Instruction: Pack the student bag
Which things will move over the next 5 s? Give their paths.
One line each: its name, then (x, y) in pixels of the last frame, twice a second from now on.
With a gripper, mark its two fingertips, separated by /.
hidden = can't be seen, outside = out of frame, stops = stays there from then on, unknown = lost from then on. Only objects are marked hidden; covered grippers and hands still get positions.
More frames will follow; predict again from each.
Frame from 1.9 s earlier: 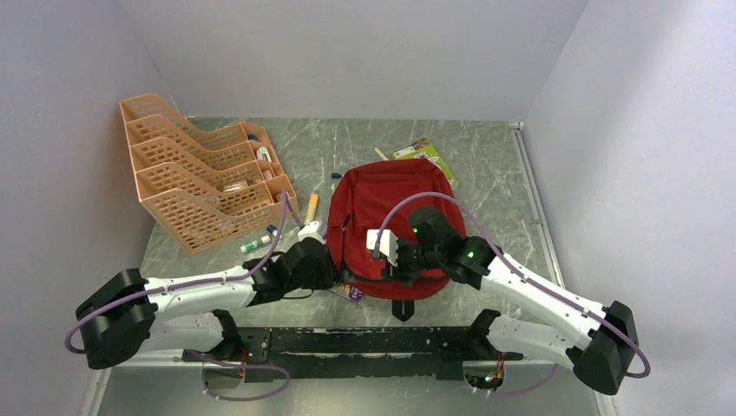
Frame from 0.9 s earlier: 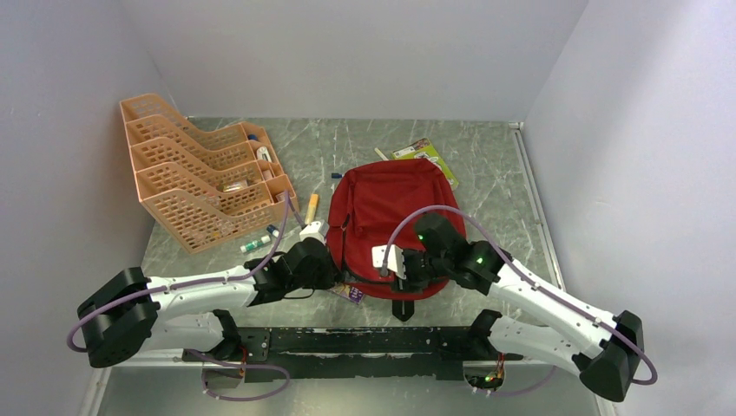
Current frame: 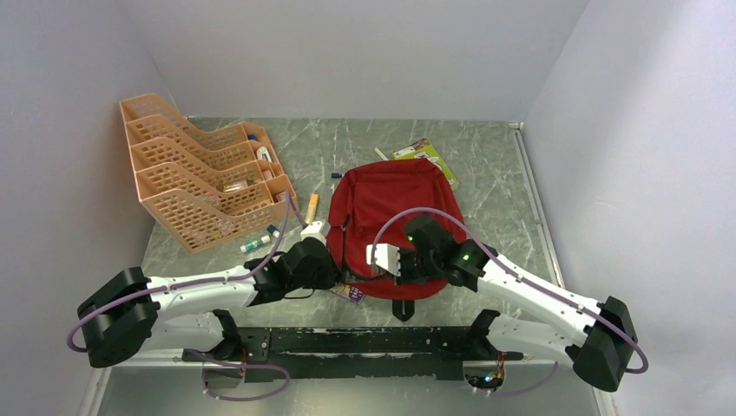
red backpack: (396, 230) (397, 223) (399, 216) (413, 180) (408, 213) (406, 228) stops
robot's left gripper: (344, 277)/(344, 277) (347, 264)/(347, 264) (351, 231)/(351, 231) (376, 188)/(376, 188) (404, 147)/(404, 147) (370, 184)/(382, 190) (336, 167)/(359, 178) (337, 184)/(357, 194) (350, 196)/(350, 196) (338, 166)/(354, 171) (379, 180)/(388, 191)
robot's right gripper: (395, 272)/(395, 272) (391, 242)/(391, 242) (398, 168)/(398, 168) (422, 113)/(422, 113) (461, 136)/(461, 136) (429, 206)/(429, 206) (458, 218)/(458, 218) (455, 210)/(455, 210) (442, 158)/(442, 158) (447, 170)/(447, 170) (444, 181)/(444, 181)

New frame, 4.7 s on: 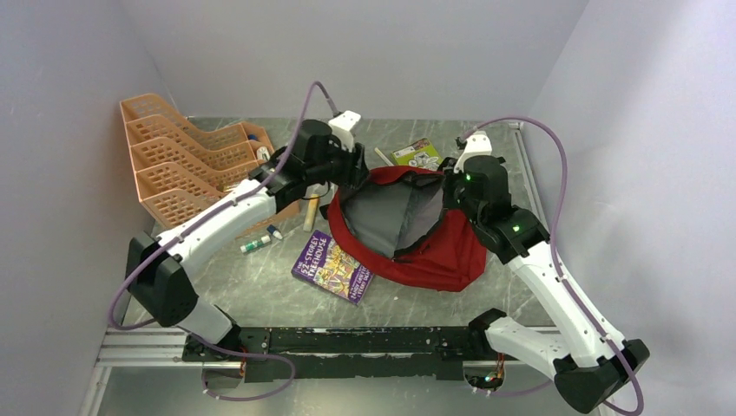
robot's left gripper: (359, 169)/(371, 176) (402, 176)/(407, 191) (431, 182)/(431, 182) (441, 161)/(441, 161) (438, 152)/(442, 173) (415, 154)/(426, 176) (382, 149)/(404, 163) (314, 177)/(343, 179) (317, 189)/(345, 195) stops
robot's right gripper: (445, 182)/(445, 182) (441, 178)/(441, 178) (439, 182)/(439, 182) (440, 208)/(440, 208) (461, 223)/(461, 223) (466, 230)/(470, 233) (485, 209)/(496, 218) (475, 187)/(490, 197) (394, 208)/(418, 212) (399, 220)/(425, 218) (420, 218)/(420, 218)

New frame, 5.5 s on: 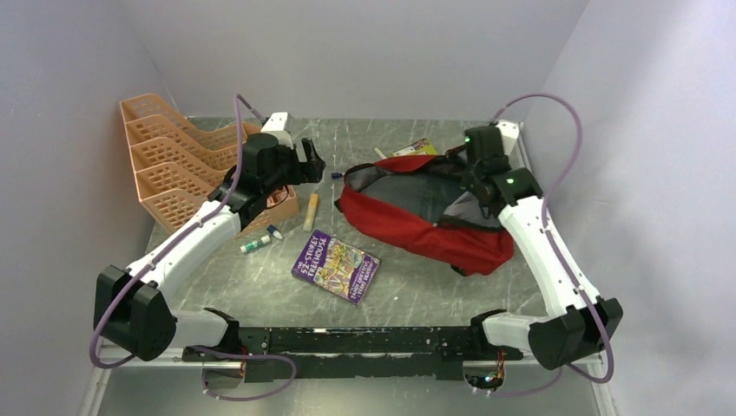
red backpack: (428, 213) (460, 206) (459, 231) (462, 231) (464, 231) (465, 231) (464, 231) (463, 233) (463, 236) stops
green book: (422, 164) (422, 164) (422, 164) (422, 164) (422, 164) (422, 165) (413, 166) (394, 174) (379, 184) (365, 194) (363, 196)
robot's left gripper: (297, 164)/(325, 164) (300, 175)/(327, 174) (300, 180)/(327, 180) (298, 192)/(325, 191) (302, 193)/(328, 193) (307, 196)/(331, 196) (311, 198)/(334, 197) (312, 199)/(335, 198) (317, 212)/(340, 207) (330, 212)/(353, 206) (335, 213)/(358, 206)
robot's right gripper: (476, 180)/(476, 180) (513, 171)/(513, 171) (507, 187)/(527, 194) (429, 161)/(451, 167) (412, 139)/(439, 139) (418, 159)/(440, 158) (414, 162)/(431, 162) (384, 172)/(398, 174) (362, 189)/(376, 191) (375, 192)/(376, 192) (380, 193)/(380, 193)

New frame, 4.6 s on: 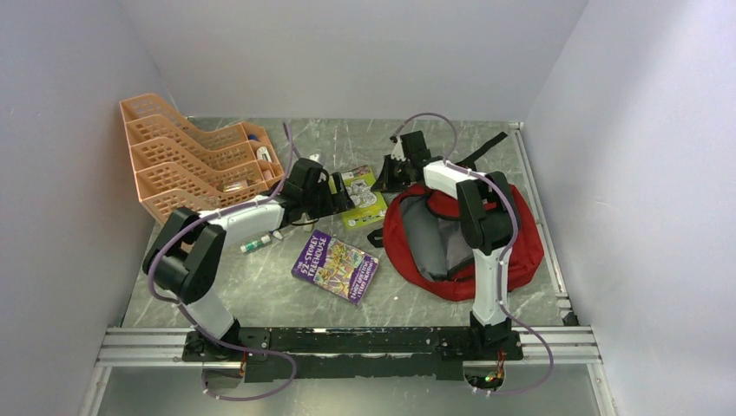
green book: (362, 197) (364, 196) (366, 195) (370, 194) (376, 190) (372, 187) (361, 190) (356, 194) (357, 205) (360, 210) (356, 214)
robot's left gripper: (332, 213)/(354, 207) (335, 213)/(358, 206) (346, 205)/(364, 198) (356, 204)/(363, 202) (365, 194)/(370, 193) (363, 180)/(368, 182) (351, 177)/(356, 180) (346, 183)/(348, 189) (346, 197)/(348, 204) (346, 202)/(347, 209) (323, 191)/(335, 227)
robot's right gripper: (377, 192)/(377, 192) (381, 193)/(381, 193) (383, 193)/(383, 193) (387, 192)/(387, 193) (389, 190)/(397, 192) (395, 172)/(407, 174) (393, 178)/(406, 170) (382, 190)/(393, 165) (379, 200)/(386, 174) (371, 208)/(371, 200) (373, 204)/(372, 197)

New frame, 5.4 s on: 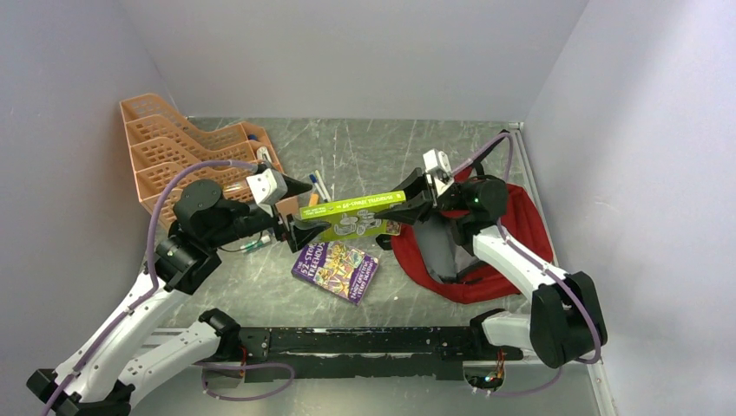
red backpack: (471, 242) (471, 242) (471, 242) (471, 242) (471, 242) (471, 242) (471, 242) (471, 241) (471, 240) (438, 215) (420, 209)
green book: (352, 217) (353, 211) (354, 208) (350, 199) (338, 198) (333, 203) (332, 205) (331, 205) (331, 206) (345, 203) (367, 197)
robot's left gripper: (313, 189)/(330, 223) (331, 207)/(336, 229) (336, 213)/(337, 219) (334, 204)/(336, 210) (326, 198)/(331, 201) (316, 204)/(322, 206) (317, 206)/(323, 208) (316, 206)/(322, 208) (316, 207)/(321, 209) (331, 204)/(336, 205) (349, 199)/(354, 198)
robot's right gripper: (374, 211)/(373, 203) (375, 202)/(374, 194) (376, 202)/(375, 193) (373, 182)/(376, 164) (396, 168)/(410, 164) (436, 198)/(459, 199) (434, 230)/(457, 225) (448, 242)/(468, 230) (463, 231)/(463, 231) (449, 182)/(449, 182) (438, 184)/(438, 184)

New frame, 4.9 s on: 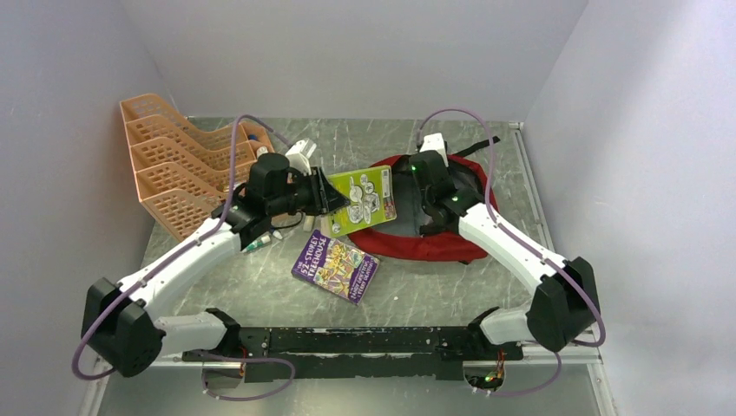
green book: (361, 200) (385, 189) (399, 195) (409, 201) (410, 197) (411, 194) (424, 195) hidden (425, 193) (422, 196) (416, 200)
robot's left gripper: (344, 201)/(348, 201) (373, 189)/(377, 188) (403, 202)/(407, 201) (401, 206)/(405, 205) (405, 215)/(409, 213) (406, 198)/(409, 196) (424, 188)/(426, 186) (438, 189)/(441, 186) (423, 202)/(438, 190) (394, 194)/(409, 186) (395, 215)/(398, 213)
robot's right gripper: (438, 185)/(438, 185) (432, 184)/(432, 184) (430, 188)/(430, 188) (438, 176)/(438, 176) (423, 164)/(423, 164) (424, 174)/(424, 174) (417, 176)/(417, 176) (414, 179)/(414, 179) (428, 179)/(428, 179) stops

